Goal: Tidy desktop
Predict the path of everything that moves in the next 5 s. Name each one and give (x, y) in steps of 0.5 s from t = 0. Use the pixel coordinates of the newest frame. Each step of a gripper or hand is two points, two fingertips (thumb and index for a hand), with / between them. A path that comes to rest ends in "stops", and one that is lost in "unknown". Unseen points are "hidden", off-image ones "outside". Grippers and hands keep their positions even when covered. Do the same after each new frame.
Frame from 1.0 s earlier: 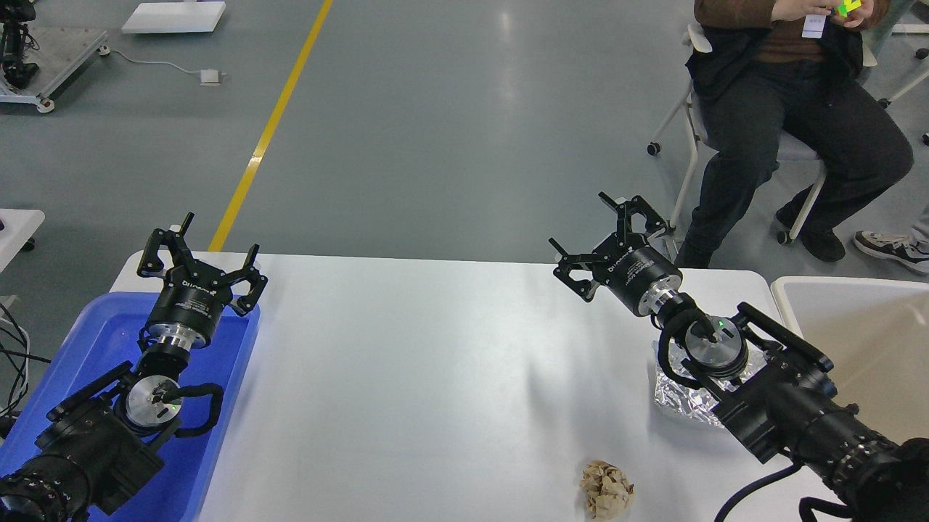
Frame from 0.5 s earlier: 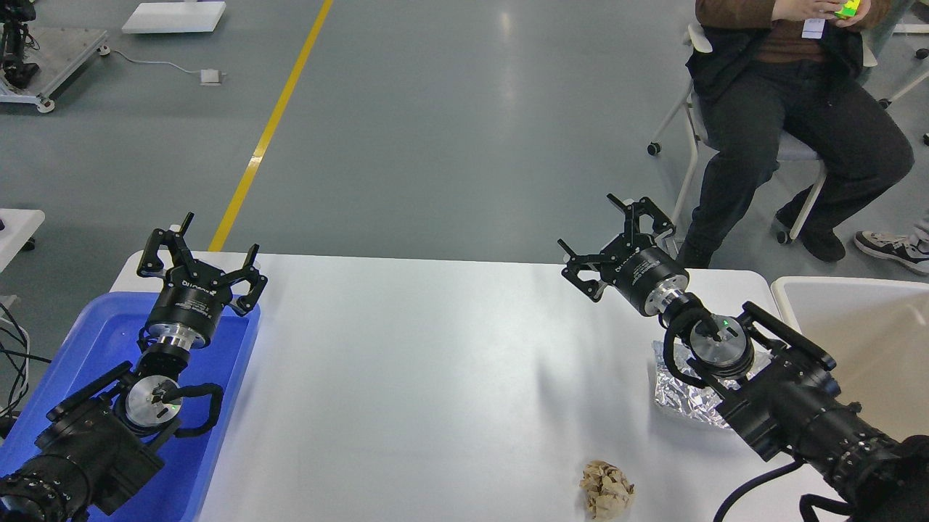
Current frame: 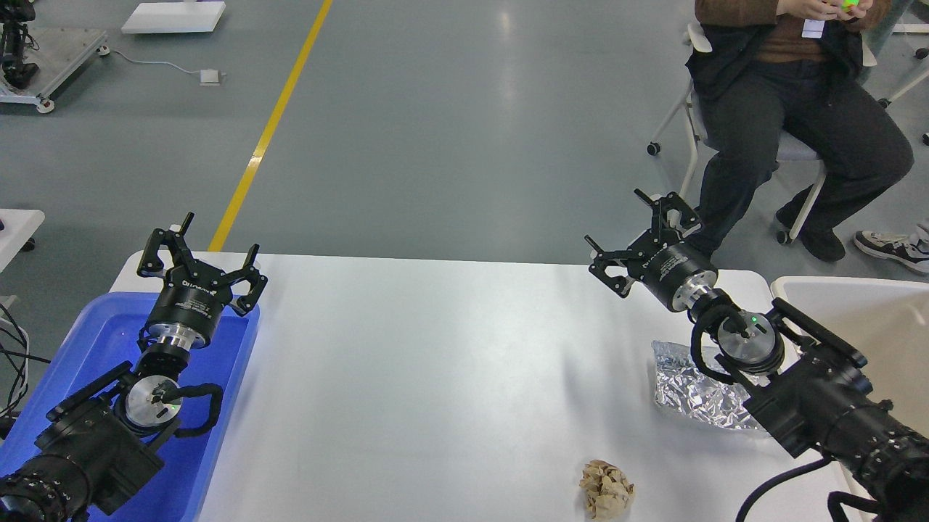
crumpled silver foil bag: (723, 389) (723, 389) (723, 389) (723, 389) (723, 389) (723, 389) (723, 389) (723, 389) (726, 389) (713, 377) (747, 306)
colourful puzzle cube: (849, 3) (839, 1) (845, 2) (845, 3) (851, 5) (840, 2) (841, 7) (839, 5) hidden hidden (825, 35)
grey wheeled chair: (762, 128) (762, 128) (762, 128) (762, 128) (762, 128) (762, 128) (762, 128) (762, 128) (762, 128) (755, 123) (728, 109)
human hand on the left: (835, 1)/(842, 7) (830, 1)/(839, 7) (830, 1)/(838, 5) (827, 0)/(835, 3) (834, 1)/(841, 5) (830, 1)/(839, 6) (825, 4)/(834, 16) (826, 3)/(837, 15) (835, 0)/(842, 4) (828, 3)/(833, 9) (819, 29)/(831, 43)
human hand on the right: (858, 1)/(849, 10) (851, 1)/(842, 10) (855, 1)/(844, 11) (855, 1)/(841, 10) (863, 3)/(853, 14) (854, 2)/(844, 10) (858, 3)/(848, 12) (857, 2)/(846, 12) (851, 0)/(843, 6) (841, 1)/(831, 10) (833, 27)/(828, 43)
robot's right gripper: (646, 191)/(600, 232) (720, 169)/(680, 221) (775, 202)/(766, 258) (794, 296)/(828, 333) (787, 343)/(835, 363) (764, 358)/(811, 374) (746, 372)/(790, 384) (750, 379)/(781, 385) (771, 392)/(771, 392) (763, 377)/(763, 377) (794, 310)/(794, 310)

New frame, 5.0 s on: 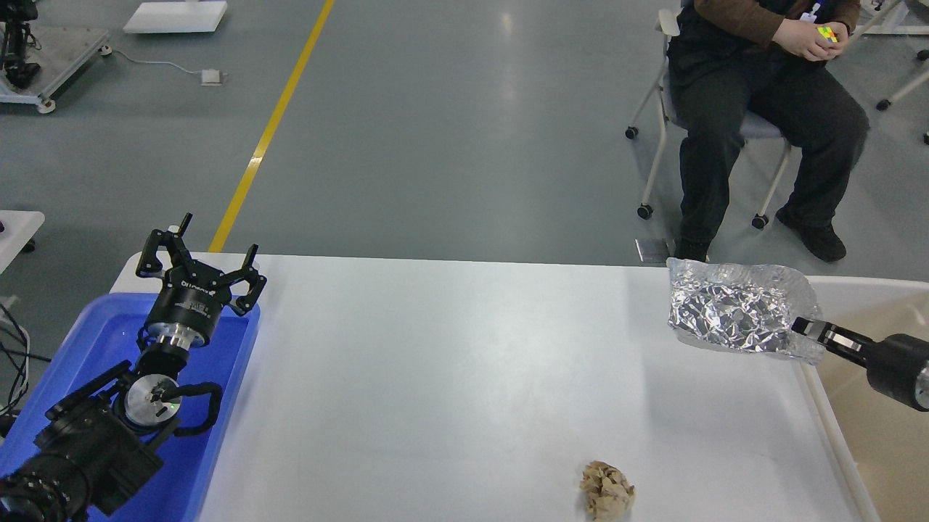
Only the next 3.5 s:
crumpled silver foil bag: (743, 309) (818, 257) (909, 253) (923, 317) (927, 371) hidden hidden hidden
colourful puzzle cube: (826, 35) (808, 33) (782, 19) (777, 10) hidden hidden hidden hidden
grey wheeled chair: (729, 110) (708, 96) (685, 78) (673, 66) (670, 46) (681, 23) (686, 13) (687, 12)
human hand on the left: (820, 29)/(832, 43) (805, 24)/(810, 41) (776, 11)/(780, 31) (768, 6)/(776, 20) outside outside outside outside
human hand on the right: (835, 28)/(829, 43) (814, 21)/(811, 37) (787, 9)/(784, 23) outside outside outside outside outside
robot's right gripper: (791, 314)/(791, 314) (870, 250)/(870, 250) outside outside outside outside outside (807, 186)/(758, 232)

